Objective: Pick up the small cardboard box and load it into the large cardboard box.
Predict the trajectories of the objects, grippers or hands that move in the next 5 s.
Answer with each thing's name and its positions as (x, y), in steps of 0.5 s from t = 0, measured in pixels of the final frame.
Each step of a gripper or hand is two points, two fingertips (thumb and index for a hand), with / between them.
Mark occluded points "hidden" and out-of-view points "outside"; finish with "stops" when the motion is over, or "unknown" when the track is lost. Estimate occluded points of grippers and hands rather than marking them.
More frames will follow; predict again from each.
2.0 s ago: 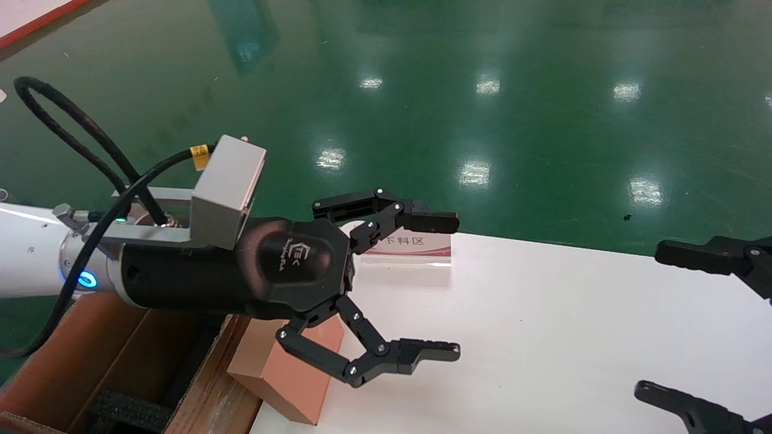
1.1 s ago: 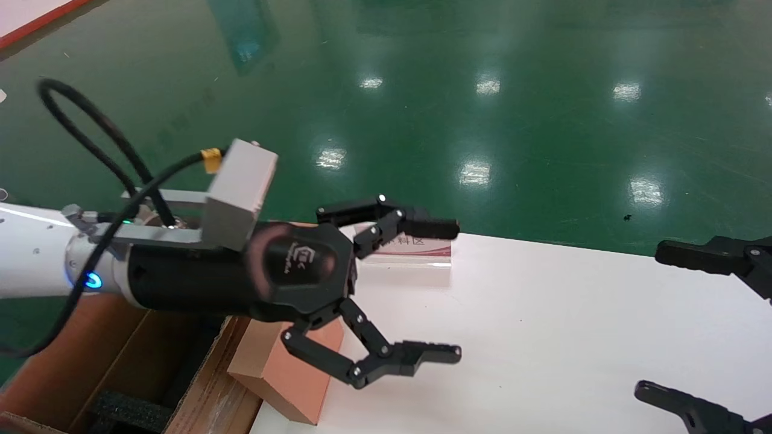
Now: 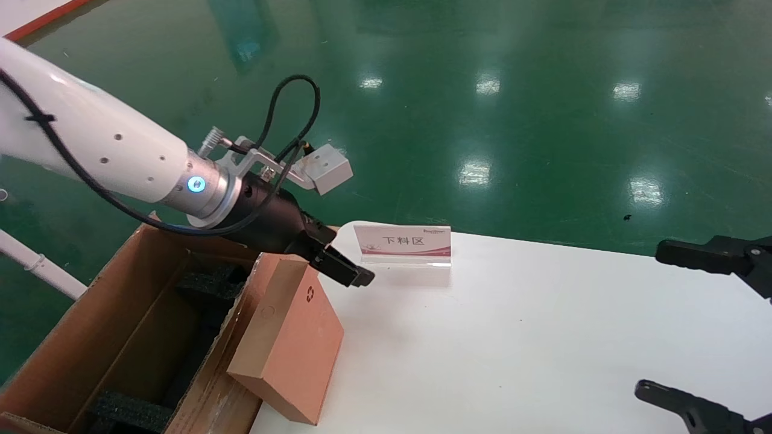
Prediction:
small cardboard box: (288, 341) (288, 341) (288, 341) (288, 341) (288, 341) (288, 341) (286, 341) (289, 313) (297, 209) (254, 147) (147, 228)
passerby's hand: outside outside outside outside outside (145, 126)/(138, 138) (216, 37)/(208, 48) (220, 53)/(212, 64) outside outside outside
robot's left gripper: (372, 281)/(348, 244) (342, 277)/(313, 245) (320, 296)/(290, 263) (310, 322)/(280, 288) (308, 327)/(278, 293) (308, 325)/(279, 293) (305, 321)/(284, 298) (305, 300)/(293, 287) (316, 177)/(302, 167) (247, 107)/(232, 95) (142, 189)/(129, 176)
robot's right gripper: (644, 395)/(657, 250) (644, 395)/(657, 250) (644, 395)/(657, 250) (644, 395)/(657, 250) (644, 395)/(658, 249) (642, 391)/(655, 251) (628, 367)/(640, 263) (617, 332)/(623, 286) (616, 313)/(618, 302) (616, 311)/(617, 304) (616, 321)/(620, 295)

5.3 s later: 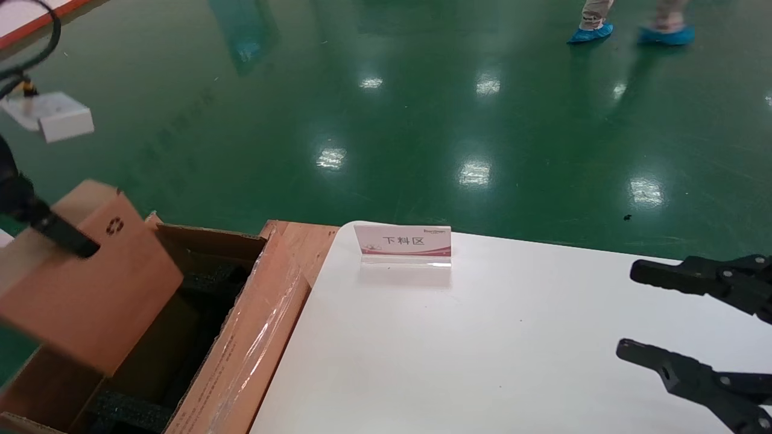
small cardboard box: (83, 277) (100, 288) (112, 327) (103, 327) (98, 321) (96, 316) (100, 319) (104, 322) (109, 326) (113, 330) (118, 335)
robot's left gripper: (109, 241)/(96, 229) (124, 263)/(111, 253) (135, 295)/(124, 286) (128, 299)/(116, 289) (125, 291)/(113, 281) (124, 285)/(112, 276) (125, 281)/(113, 271) (125, 290)/(114, 281) (125, 300)/(116, 293) (124, 306)/(114, 299) (124, 308)/(111, 298)
robot's right gripper: (618, 337)/(625, 282) (631, 373)/(643, 260) (642, 393)/(656, 251) stops

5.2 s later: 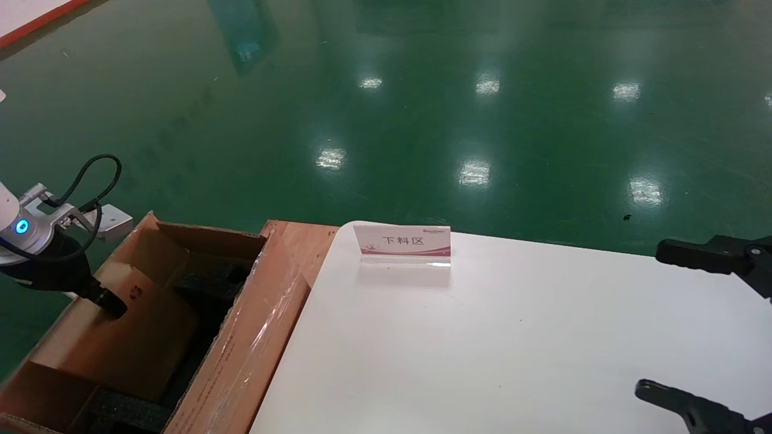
small cardboard box: (119, 336) (139, 344) (159, 352) (175, 358) stops
robot's left gripper: (127, 309)/(109, 296) (151, 283)/(123, 261) (211, 206)/(181, 177) (257, 200)/(231, 164) (341, 236)/(325, 191) (416, 285)/(408, 224) (461, 332)/(460, 245) (449, 355)/(452, 243) stops

